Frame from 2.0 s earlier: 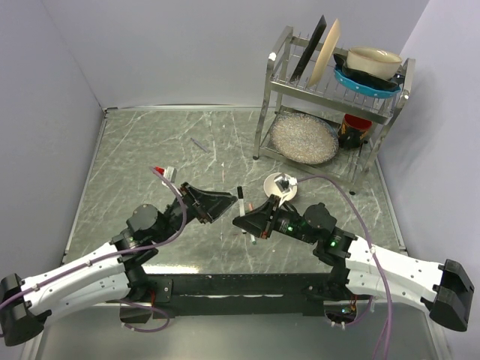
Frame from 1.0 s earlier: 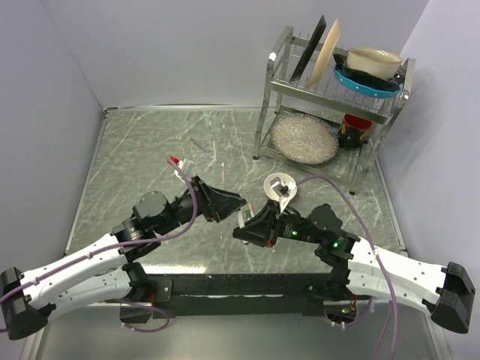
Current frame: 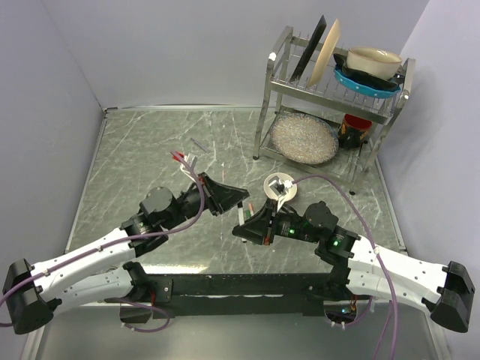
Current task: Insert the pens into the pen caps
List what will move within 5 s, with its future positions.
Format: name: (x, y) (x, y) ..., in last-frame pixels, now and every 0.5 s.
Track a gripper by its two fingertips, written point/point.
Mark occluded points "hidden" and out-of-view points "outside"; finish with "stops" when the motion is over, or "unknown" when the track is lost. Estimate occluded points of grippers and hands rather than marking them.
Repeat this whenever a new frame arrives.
white marker with black cap: (241, 217) (241, 219) (241, 220) (242, 218) (243, 218) (242, 215) (243, 209) (243, 216) (241, 223) (233, 223) (237, 221)
robot's left gripper: (248, 193)/(249, 193) (245, 199)/(245, 200) (245, 196)/(245, 197) (248, 196)/(248, 197) (246, 197)/(246, 198) (244, 195)/(244, 196) (245, 189)/(245, 189) (251, 185)/(252, 185) (244, 193)/(245, 193) (235, 205)/(237, 204) (236, 206)/(240, 205)
robot's right gripper: (233, 230)/(234, 228) (234, 235)/(234, 233) (235, 232)/(235, 230) (237, 231)/(237, 229) (239, 231)/(239, 229) (239, 228)/(239, 226) (238, 219)/(239, 217) (238, 218)/(239, 216) (250, 215)/(258, 207) (260, 222)/(269, 214) (262, 223)/(271, 215)

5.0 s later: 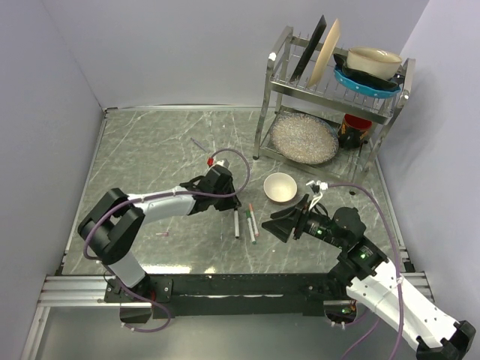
thin purple pen: (199, 145) (199, 145) (199, 145) (199, 145) (199, 145) (199, 145) (199, 145) (199, 145) (198, 145) (194, 146) (198, 172)
robot's left gripper: (237, 205)/(240, 204) (228, 198)/(237, 196) (198, 154)/(205, 149) (201, 137)/(207, 132) (196, 141)/(202, 136) (192, 135)/(198, 130) (194, 142)/(201, 137) (194, 146)/(202, 142) (192, 146)/(198, 143) (193, 146)/(195, 145) (193, 170)/(195, 169)

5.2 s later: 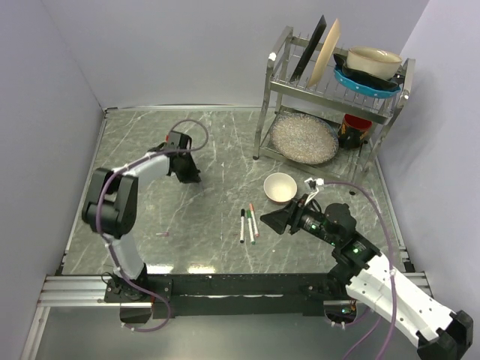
thin purple pen: (199, 181) (230, 195) (243, 200) (246, 200) (252, 199) (258, 198) (264, 198) (268, 198) (269, 199) (262, 205) (245, 222)
small pink pen cap: (162, 234) (162, 234) (162, 234) hidden (162, 234) (162, 234) (162, 234) (162, 234) (162, 234) (175, 225) (213, 198)
robot's left gripper: (198, 180)/(200, 179) (232, 191)/(233, 190) (243, 203)/(244, 202) (238, 202)/(244, 199) (194, 201)/(201, 189) (165, 222)/(168, 212) (158, 232)/(161, 223) (157, 238)/(159, 230) (158, 237)/(158, 235) (168, 212)/(168, 211) (212, 192)/(212, 192)
robot's right gripper: (260, 216)/(271, 213) (246, 214)/(254, 213) (237, 215)/(244, 213) (237, 214)/(238, 214) (245, 210)/(246, 210) (251, 211)/(252, 210) (257, 210)/(259, 210) (260, 210)/(261, 209) (262, 210)/(263, 209) (253, 219)/(254, 218) (241, 232)/(242, 231)

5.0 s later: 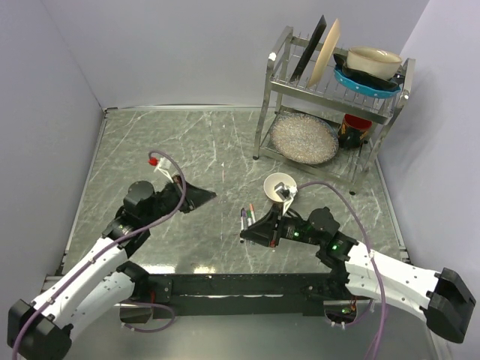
thin purple pen: (244, 223) (237, 226) (236, 226) (236, 225) (236, 224) (237, 224) (238, 223) (238, 223) (239, 219) (241, 215) (243, 210)
small pink pen cap: (216, 196) (228, 204) (232, 205) (233, 206) (234, 207) (235, 208) (235, 210) (235, 211) (236, 208) (238, 204) (239, 200)
robot's left gripper: (214, 193)/(214, 193) (227, 198)/(227, 198) (231, 200)/(231, 200) (233, 201)/(233, 201) (234, 201)/(234, 201) (234, 202)/(234, 202) (234, 204)/(234, 204) (235, 208)/(235, 208) (235, 205)/(235, 205) (239, 203)/(239, 203) (239, 198)/(239, 198)
robot's right gripper: (240, 233)/(241, 232) (233, 240)/(234, 238) (232, 240)/(232, 238) (232, 238)/(232, 237) (232, 238)/(233, 237) (233, 237)/(233, 235) (233, 236)/(233, 234) (233, 232)/(233, 231) (235, 227)/(236, 225) (239, 223)/(240, 222) (241, 219)/(241, 218)

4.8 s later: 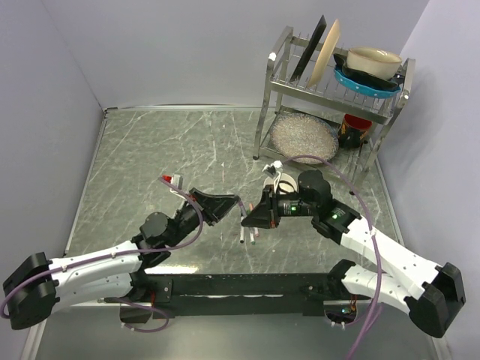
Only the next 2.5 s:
thin purple pen: (244, 211) (238, 209) (233, 214) (237, 223) (233, 227) (226, 228)
small pink pen cap: (239, 201) (235, 198) (231, 202) (237, 212) (233, 215) (227, 217)
robot's left gripper: (240, 200)/(241, 200) (236, 194)/(236, 194) (233, 202)/(233, 202) (238, 215)/(239, 215) (222, 208)/(243, 206) (209, 199)/(230, 200)
robot's right gripper: (242, 220)/(243, 218) (245, 218)/(248, 211) (259, 225)/(269, 215) (262, 225)/(272, 217) (265, 226)/(277, 219) (272, 220)/(285, 214)

